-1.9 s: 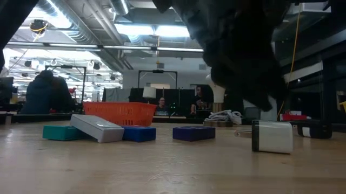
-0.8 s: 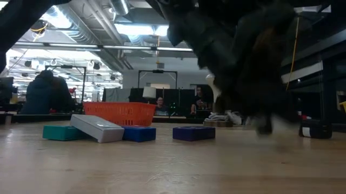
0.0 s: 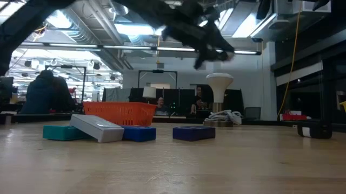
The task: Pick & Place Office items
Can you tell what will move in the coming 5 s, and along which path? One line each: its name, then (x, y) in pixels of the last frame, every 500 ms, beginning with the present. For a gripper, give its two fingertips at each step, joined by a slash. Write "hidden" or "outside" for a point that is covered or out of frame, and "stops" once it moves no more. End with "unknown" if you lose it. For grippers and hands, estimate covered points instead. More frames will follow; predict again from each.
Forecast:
white USB charger: (224, 56) (148, 54) hidden hidden hidden hidden hidden hidden hidden hidden hidden
robot's left gripper: (233, 57)/(236, 50) (158, 59)/(162, 53) (111, 89)/(115, 85) (120, 115)/(122, 112) (154, 82)/(158, 70) (197, 69)/(194, 63) (215, 79)/(216, 73) (171, 14)/(174, 6) (151, 5)/outside (153, 23)/(154, 16) (156, 21)/(156, 13)
robot's right gripper: outside outside outside outside outside outside (241, 14)/(241, 15) (237, 27)/(238, 29) (251, 61)/(259, 70) (308, 76)/(330, 81) (301, 74)/(315, 82)

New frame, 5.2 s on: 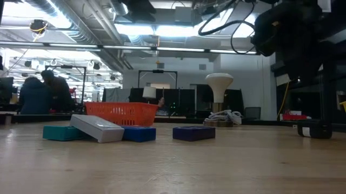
black power adapter: (314, 130) (314, 130) (314, 130) (314, 130) (314, 130) (314, 130) (307, 129) (280, 114) (223, 47) (188, 6) hidden
robot's left gripper: (156, 21)/(157, 13) (155, 21)/(157, 13) (155, 21)/(157, 13) (155, 21)/(157, 13) (155, 21)/(157, 13) (154, 22)/(156, 14) (154, 22)/(156, 14) (155, 21)/(157, 13) (161, 17)/(164, 10) outside outside
robot's right gripper: (296, 76)/(308, 82) (305, 80)/(319, 84) (318, 101)/(344, 103) (318, 121)/(345, 123) (296, 124)/(323, 128) (297, 127)/(322, 130) (307, 137)/(326, 137) (262, 122)/(273, 126) (179, 30)/(183, 38) outside outside

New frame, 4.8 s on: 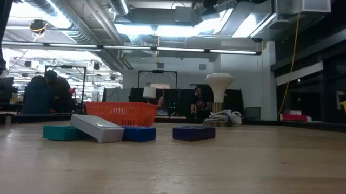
black power adapter: hidden hidden hidden hidden hidden hidden (137, 33) (138, 67) (138, 79) (134, 88) (126, 102)
robot's left gripper: outside outside outside outside outside outside/(164, 0) (139, 35)/(140, 31) (135, 80)/(137, 76) (140, 83)/(143, 79) (130, 89)/(132, 86) (123, 107)/(126, 104)
robot's right gripper: outside outside outside outside outside outside/(192, 5) (203, 41)/(210, 46) (217, 53)/(222, 56) (213, 55)/(217, 61) (241, 61)/(246, 68) (243, 55)/(247, 62)

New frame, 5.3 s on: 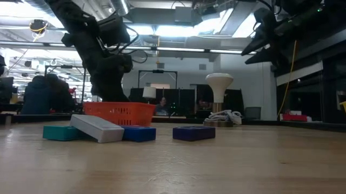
purple box: (194, 133) (194, 133) (194, 133) (194, 133) (194, 133) (194, 133) (194, 133) (194, 133) (194, 133) (197, 133) (203, 134)
robot's left gripper: (121, 110)/(124, 107) (129, 102)/(137, 95) (162, 61)/(171, 49) (169, 49)/(177, 36) (141, 51)/(151, 41) outside outside (78, 41)/(71, 19) (75, 55)/(67, 35) (79, 58)/(75, 41) (79, 60)/(76, 44)
robot's right gripper: (243, 53)/(246, 61) (243, 54)/(247, 62) (243, 68)/(248, 75) (210, 20)/(208, 34) outside outside/(174, 4) outside/(168, 11) (176, 11)/(177, 29) (174, 78)/(166, 82) (204, 124)/(188, 125) (200, 98)/(181, 102)

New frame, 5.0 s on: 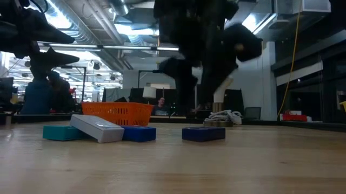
purple box: (203, 134) (203, 134) (202, 133) (202, 133) (202, 133) (201, 133) (200, 132) (219, 111) (279, 80) hidden hidden
robot's right gripper: (202, 103)/(182, 106) (214, 111)/(189, 115) (201, 105)/(181, 110) (209, 122)/(188, 124) (196, 107)/(179, 111) (195, 115)/(179, 117) (210, 141)/(195, 140) (195, 118)/(190, 122) (284, 72)/(274, 83) outside outside

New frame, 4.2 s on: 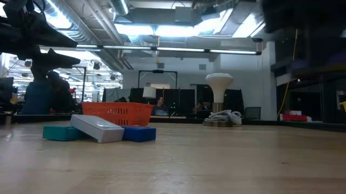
blue box: (136, 133) (136, 133) (136, 133) (136, 133) (136, 133) (136, 133) (136, 133) (136, 133) (135, 134) (148, 134) (159, 132)
robot's right gripper: (314, 61)/(313, 73) outside (344, 66)/outside outside outside outside outside (121, 40)/(134, 53) (118, 113)/(133, 120) (156, 141)/(167, 142) (166, 138)/(177, 137)

